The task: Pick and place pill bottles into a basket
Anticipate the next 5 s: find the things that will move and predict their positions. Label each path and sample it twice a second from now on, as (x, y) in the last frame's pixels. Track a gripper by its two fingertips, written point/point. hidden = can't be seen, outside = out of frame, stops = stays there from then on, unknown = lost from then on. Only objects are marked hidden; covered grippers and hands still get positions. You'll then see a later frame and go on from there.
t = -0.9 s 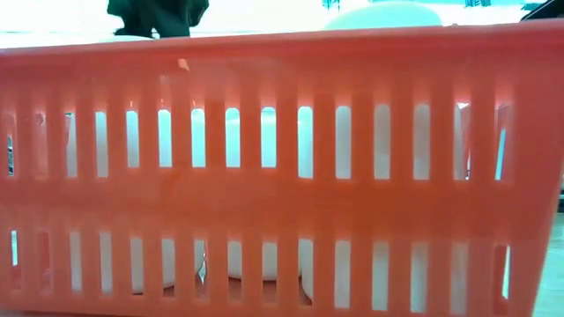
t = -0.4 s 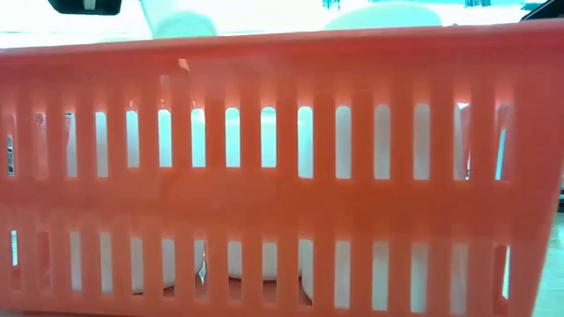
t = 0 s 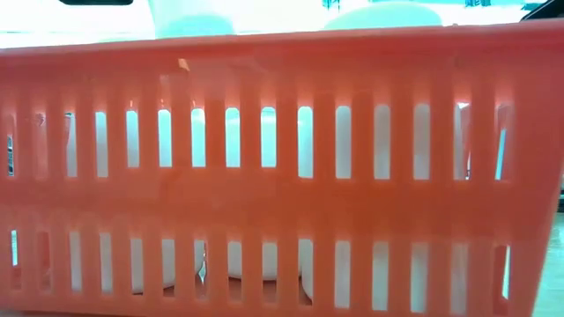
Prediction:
white pill bottle: (190, 2) (171, 58) hidden hidden hidden hidden hidden hidden hidden hidden hidden
left gripper: (150, 0)/(225, 0) (125, 57)/(203, 44) (88, 123)/(181, 114) (100, 123)/(195, 114) (101, 119)/(210, 110) (99, 75)/(213, 76) (93, 45)/(206, 52) (75, 70)/(159, 70) (57, 96)/(111, 89) (49, 105)/(94, 96) (52, 106)/(96, 97)
right gripper: (471, 75)/(511, 84) (471, 75)/(511, 84) (471, 75)/(511, 84) (471, 75)/(511, 84) (471, 75)/(511, 84) (471, 75)/(511, 84) (473, 76)/(513, 85) (482, 81)/(522, 90) (492, 87)/(531, 96) (493, 88)/(533, 97) (497, 92)/(537, 100)

